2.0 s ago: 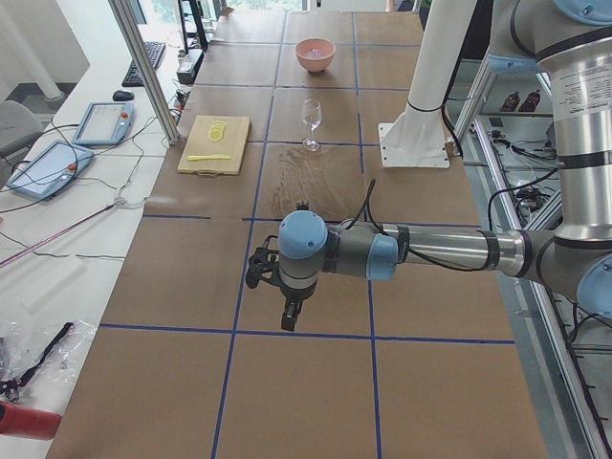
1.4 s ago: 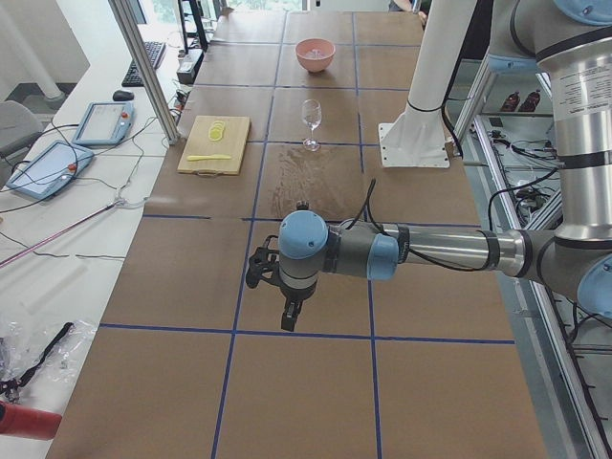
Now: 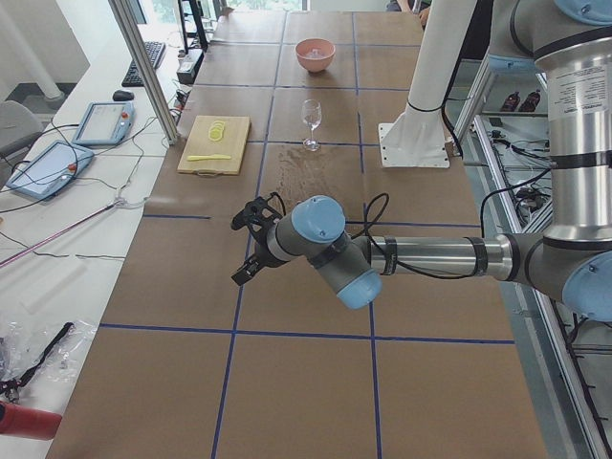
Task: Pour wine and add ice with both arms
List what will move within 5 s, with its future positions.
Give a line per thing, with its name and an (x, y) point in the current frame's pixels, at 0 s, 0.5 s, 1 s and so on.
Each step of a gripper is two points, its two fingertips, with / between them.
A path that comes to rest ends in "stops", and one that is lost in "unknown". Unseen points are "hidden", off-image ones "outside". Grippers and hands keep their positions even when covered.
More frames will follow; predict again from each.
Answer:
robot's left gripper: (238, 275)/(263, 252) (242, 236)/(265, 215) (256, 205)/(272, 183) (274, 204)/(285, 183) (293, 211)/(301, 191) (299, 216)/(305, 196) (299, 225)/(305, 206) (298, 227)/(303, 210) stops

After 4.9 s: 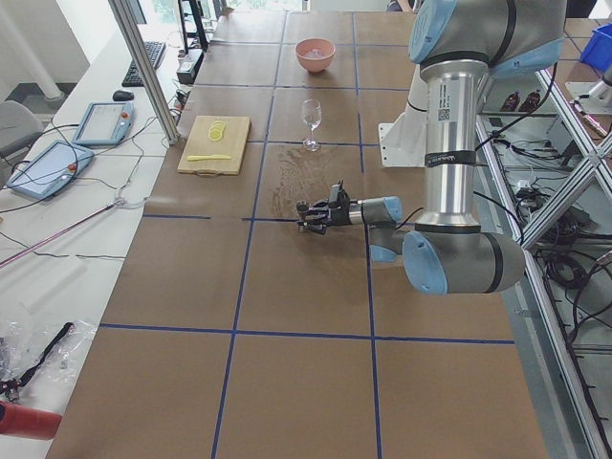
metal jigger: (302, 216) (302, 211) (301, 207) (302, 183) (301, 156) (300, 132) (300, 121) (300, 113) (300, 108) stops
robot's left gripper: (298, 223)/(301, 214) (299, 221)/(300, 216) (298, 215)/(299, 211) (298, 186)/(300, 182) (295, 159)/(298, 156) (295, 134)/(297, 132) (295, 117)/(297, 116) (295, 111)/(298, 112) (295, 109)/(298, 111) (294, 108)/(296, 111) (293, 105)/(294, 109)

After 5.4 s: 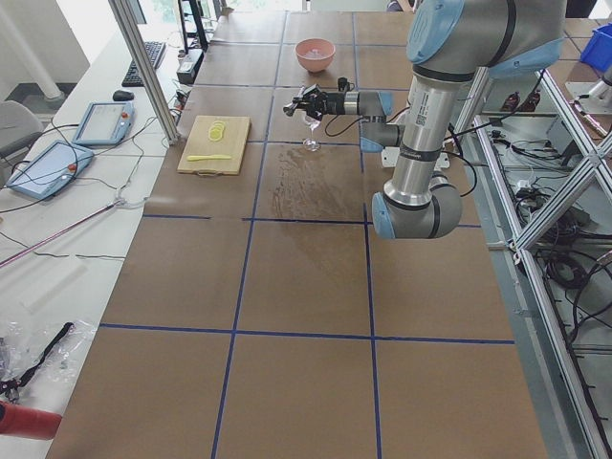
metal jigger: (298, 102) (302, 98) (302, 95) (299, 95) (298, 121) (296, 146) (296, 169) (297, 185) (298, 200) (300, 210) (304, 213)
robot's left gripper: (293, 102)/(294, 106) (296, 98)/(297, 103) (297, 96)/(298, 101) (292, 92)/(293, 97) (282, 108)/(285, 111) (286, 142)/(290, 143) (291, 173)/(295, 172) (287, 202)/(290, 198) (289, 214)/(291, 209) (300, 215)/(302, 211) (304, 219)/(306, 214)

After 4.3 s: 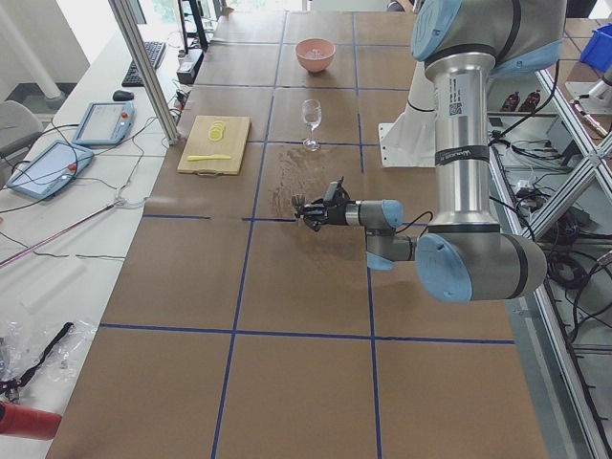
metal jigger: (298, 209) (302, 212) (307, 214) (309, 215) (310, 216) (311, 216) (311, 216) (311, 216) (311, 216) hidden hidden
robot's left gripper: (296, 215)/(298, 210) (303, 218)/(304, 213) (306, 219)/(308, 215) (306, 219)/(308, 215) (306, 219)/(308, 215) (306, 221)/(310, 213) (305, 225)/(314, 207) (301, 216)/(310, 197) (297, 208)/(307, 189) (267, 205)/(281, 189) (219, 218)/(238, 204)

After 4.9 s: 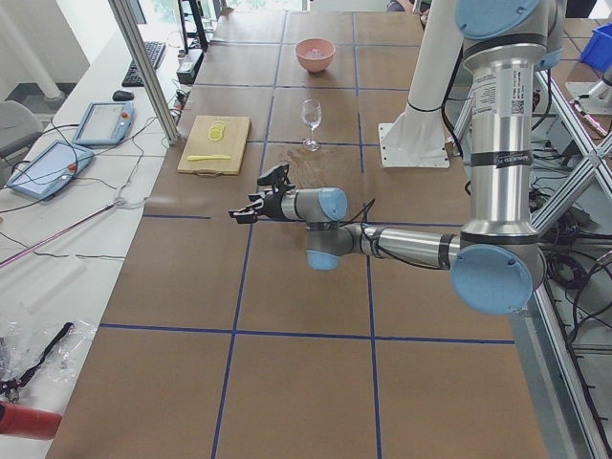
robot's left gripper: (232, 213)/(250, 199) (189, 231)/(212, 215) (194, 279)/(211, 254) (241, 321)/(254, 289) (285, 337)/(294, 302) (292, 346)/(300, 311) (287, 343)/(296, 308) (284, 339)/(293, 304) stops
robot's right gripper: (312, 3)/outside (312, 3)/outside (312, 4)/outside (313, 4)/outside (313, 4)/outside (311, 4)/outside (308, 15)/(306, 9) (306, 39)/(306, 32) (308, 55)/(309, 49) (315, 54)/(315, 49) (315, 54)/(316, 49)

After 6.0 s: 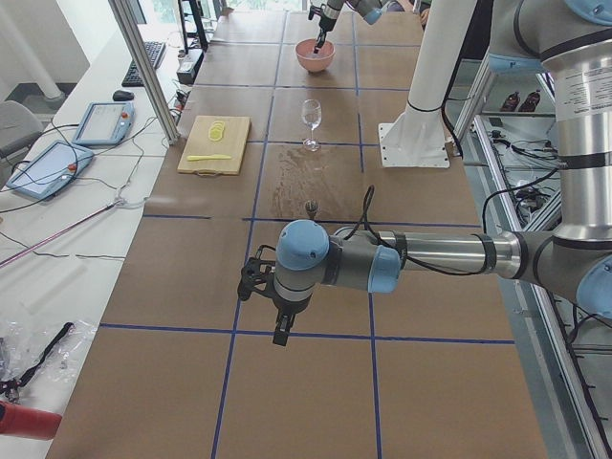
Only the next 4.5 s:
clear ice cube: (315, 53) (313, 48) (312, 54) (310, 68) (308, 82) (310, 92) (314, 101) (313, 108) (312, 115) (312, 121)
robot's left gripper: (281, 338)/(291, 303) (281, 338)/(291, 303) (280, 337)/(291, 302) (279, 333)/(290, 299) (276, 328)/(287, 294) stops
robot's right gripper: (315, 54)/(316, 52) (315, 49)/(315, 47) (306, 47)/(305, 45) (299, 56)/(298, 54) (305, 76)/(304, 73) (311, 96)/(310, 93) (312, 99)/(312, 95) (314, 101)/(312, 91) (313, 99)/(311, 86) (298, 72)/(294, 60)

